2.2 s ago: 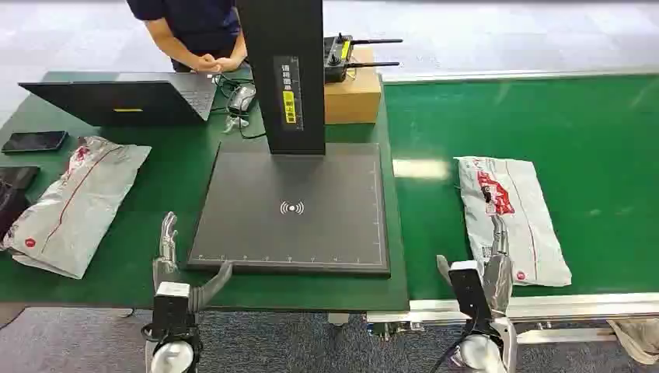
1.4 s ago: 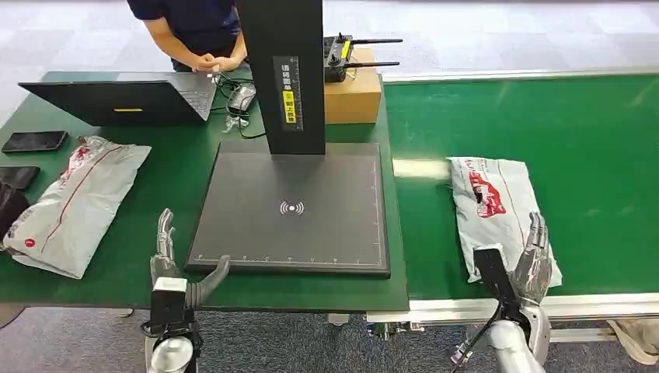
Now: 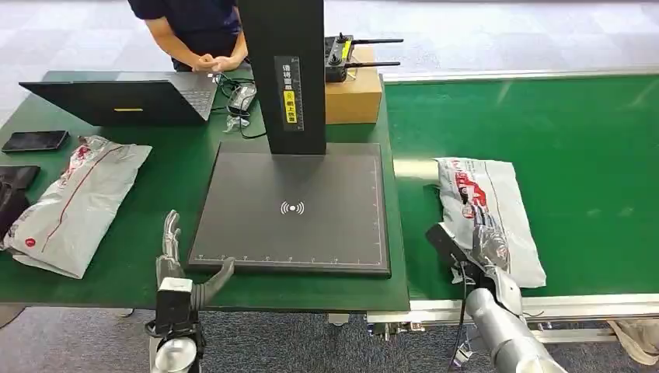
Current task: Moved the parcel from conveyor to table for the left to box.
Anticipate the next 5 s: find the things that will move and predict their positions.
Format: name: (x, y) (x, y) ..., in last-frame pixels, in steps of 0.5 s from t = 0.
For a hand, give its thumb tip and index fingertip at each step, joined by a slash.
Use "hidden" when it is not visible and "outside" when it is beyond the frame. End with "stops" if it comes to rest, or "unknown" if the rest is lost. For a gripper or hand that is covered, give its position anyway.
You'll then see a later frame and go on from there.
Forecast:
white mailer bag with red print: (488, 222) (482, 223) (479, 224) (472, 223) (468, 226) (460, 229) (437, 226) (415, 212) (374, 204) (331, 201) (311, 206)
left robot hand: (232, 259)/(175, 211) (235, 258)/(180, 209) (236, 258)/(181, 209) (237, 257)/(183, 208) (235, 257)/(181, 208) (234, 258)/(179, 209) (232, 262)/(179, 213) (232, 259)/(177, 212) (238, 249)/(182, 201) stops
right robot hand: (449, 232)/(471, 203) (444, 237)/(463, 214) (442, 242)/(457, 224) (443, 244)/(459, 233) (445, 242)/(461, 228) (447, 239)/(461, 222) (439, 235)/(452, 216) (423, 219)/(433, 198) (370, 210)/(372, 188) (322, 216)/(320, 192) (301, 225)/(299, 202)

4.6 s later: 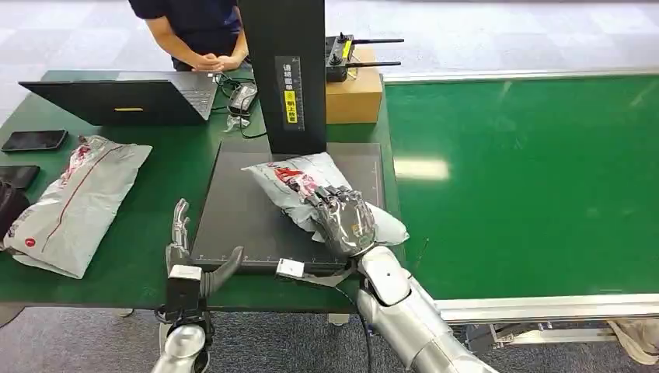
white mailer bag with red print: (322, 201) (308, 207) (294, 213) (280, 219) (288, 215) (296, 210) (299, 207) stops
left robot hand: (240, 247)/(184, 200) (239, 249)/(184, 201) (239, 251)/(184, 203) (238, 252)/(183, 204) (235, 253)/(180, 206) (232, 254)/(176, 207) (230, 254)/(174, 209) (228, 255)/(172, 211) (226, 262)/(170, 216) (224, 264)/(165, 216) (223, 264)/(161, 212)
right robot hand: (313, 217)/(311, 194) (298, 227)/(296, 204) (283, 236)/(281, 215) (268, 245)/(266, 226) (288, 239)/(285, 209) (308, 233)/(304, 192) (321, 229)/(319, 178) (328, 224)/(334, 165) (335, 213)/(355, 155) (339, 223)/(380, 161) (352, 256)/(402, 192)
human hand on the left: (214, 57)/(222, 66) (214, 57)/(222, 66) (213, 57)/(222, 65) (213, 57)/(221, 65) (213, 57)/(221, 65) (213, 57)/(221, 65) (210, 54)/(218, 63) (194, 55)/(196, 65) (174, 65)/(176, 76) (176, 66)/(185, 77) (167, 64)/(167, 74)
human hand on the right: (221, 58)/(213, 68) (221, 58)/(213, 68) (221, 58)/(212, 68) (220, 58)/(212, 68) (220, 58)/(212, 68) (220, 58)/(212, 68) (219, 58)/(210, 68) (214, 60)/(202, 68) (208, 63)/(191, 68) stops

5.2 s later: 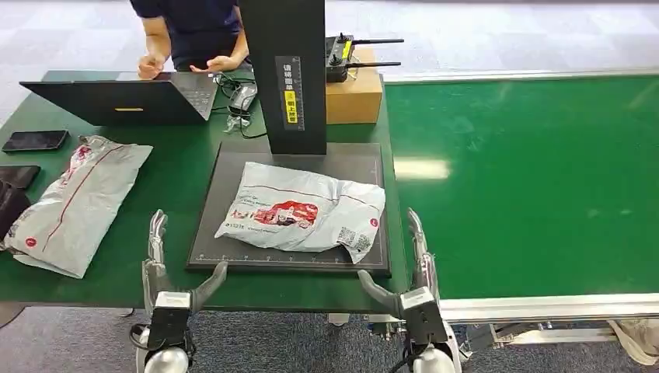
white mailer bag with red print: (302, 210) (302, 210) (302, 210) (302, 210) (302, 210) (303, 211) (305, 213) (306, 213) (306, 211) (300, 199) (293, 184)
left robot hand: (223, 264)/(161, 211) (226, 256)/(164, 198) (241, 237)/(183, 171) (271, 213)/(230, 140) (278, 212)/(256, 148) (277, 213)/(262, 157) (276, 213)/(268, 166) (275, 213)/(268, 176) (273, 211)/(267, 187) (265, 201)/(257, 182) (251, 191)/(247, 170)
right robot hand: (361, 272)/(410, 210) (364, 281)/(412, 215) (358, 277)/(406, 210) (352, 271)/(397, 203) (344, 269)/(386, 197) (340, 270)/(381, 197) (336, 271)/(377, 198) (334, 269)/(374, 196) (334, 268)/(374, 195) (337, 270)/(379, 198) (339, 270)/(381, 199)
human hand on the left: (162, 63)/(155, 72) (145, 66)/(138, 74) (148, 65)/(142, 73) stops

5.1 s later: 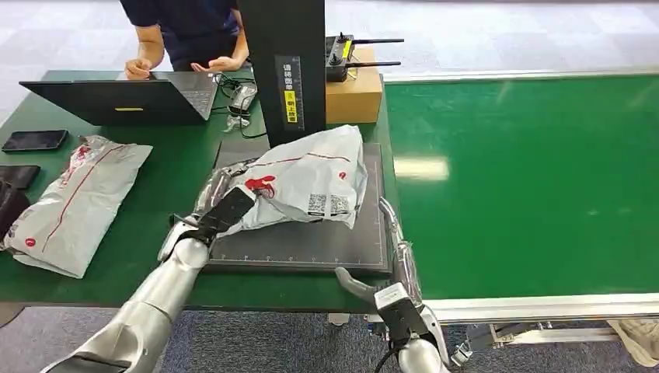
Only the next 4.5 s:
white mailer bag with red print: (291, 181) (251, 150) (203, 136) (129, 132) (76, 143) (64, 164) (53, 184) (43, 201) stops
left robot hand: (248, 189)/(245, 167) (211, 173)/(198, 148) (173, 165)/(149, 145) (103, 166)/(72, 150) (57, 179)/(19, 170) (45, 187)/(13, 172) (33, 195)/(7, 174) (38, 205)/(15, 176) (115, 223)/(78, 180) (193, 240)/(141, 184)
right robot hand: (339, 270)/(381, 199) (343, 269)/(387, 199) (346, 270)/(392, 203) (348, 272)/(394, 205) (349, 271)/(397, 204) (349, 273)/(397, 206) (350, 274)/(398, 208) (351, 275)/(400, 210) (357, 277)/(406, 213) (363, 279)/(412, 215)
human hand on the left: (150, 65)/(147, 74) (150, 65)/(147, 74) (150, 65)/(146, 74) (148, 64)/(144, 73) (150, 64)/(147, 72) (155, 66)/(158, 74) (161, 67)/(169, 76) (165, 68)/(177, 77) stops

